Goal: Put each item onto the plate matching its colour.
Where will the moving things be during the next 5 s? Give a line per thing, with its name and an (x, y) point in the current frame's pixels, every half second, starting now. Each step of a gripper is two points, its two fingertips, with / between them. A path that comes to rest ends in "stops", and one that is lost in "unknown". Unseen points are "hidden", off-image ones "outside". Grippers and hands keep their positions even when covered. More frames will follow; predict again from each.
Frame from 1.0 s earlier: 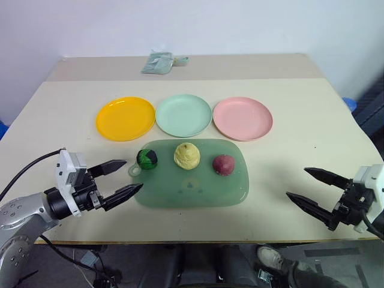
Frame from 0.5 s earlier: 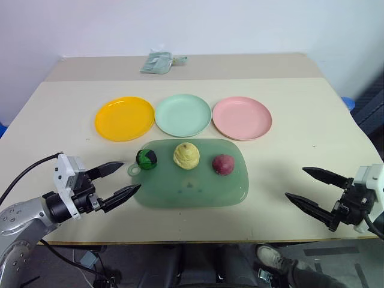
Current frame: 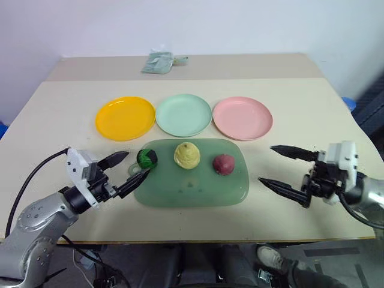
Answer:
green and black ball: (147, 159) (150, 158) (151, 157) (152, 146) (169, 100) (179, 113) stops
pale yellow pear-shaped item: (187, 156) (190, 155) (190, 155) (190, 155) (190, 155) (187, 154) (185, 154) (188, 154) (187, 152) (182, 146) (156, 131)
left gripper: (129, 152)/(151, 169) (130, 143)/(154, 155) (140, 146)/(158, 153) (147, 137)/(160, 141) (166, 89)/(179, 91) (182, 97)/(200, 104) (184, 130)/(196, 147) (183, 138)/(196, 159) (181, 138)/(194, 155) (174, 135)/(188, 147) (143, 123)/(159, 125)
right gripper: (270, 147)/(258, 178) (243, 134)/(237, 168) (239, 131)/(232, 163) (238, 127)/(230, 160) (240, 111)/(227, 142) (242, 112)/(228, 141) (248, 118)/(233, 146) stops

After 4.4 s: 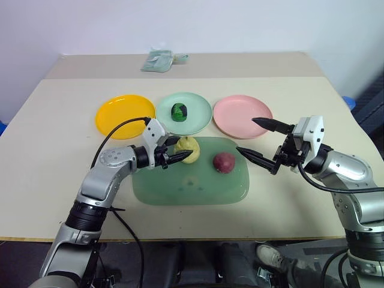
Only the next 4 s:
pale yellow pear-shaped item: (187, 149) (161, 134) (136, 118) (124, 111) (126, 111) (127, 111) (125, 111) (122, 112) (125, 112)
dark red ball: (224, 163) (223, 163) (223, 163) (223, 162) (223, 159) (223, 157) (233, 114) (241, 110) (246, 113)
left gripper: (181, 137)/(193, 151) (150, 125)/(165, 129) (119, 113)/(137, 107) (104, 109)/(131, 113) (118, 125)/(139, 139) (131, 142)/(148, 164) (130, 136)/(151, 156) (123, 127)/(149, 144) (115, 142)/(141, 158)
right gripper: (252, 119)/(236, 148) (250, 118)/(234, 146) (248, 118)/(233, 145) (241, 127)/(226, 150) (234, 137)/(221, 157) (227, 148)/(215, 164) (237, 107)/(222, 118) (244, 102)/(230, 109) (264, 125)/(247, 141)

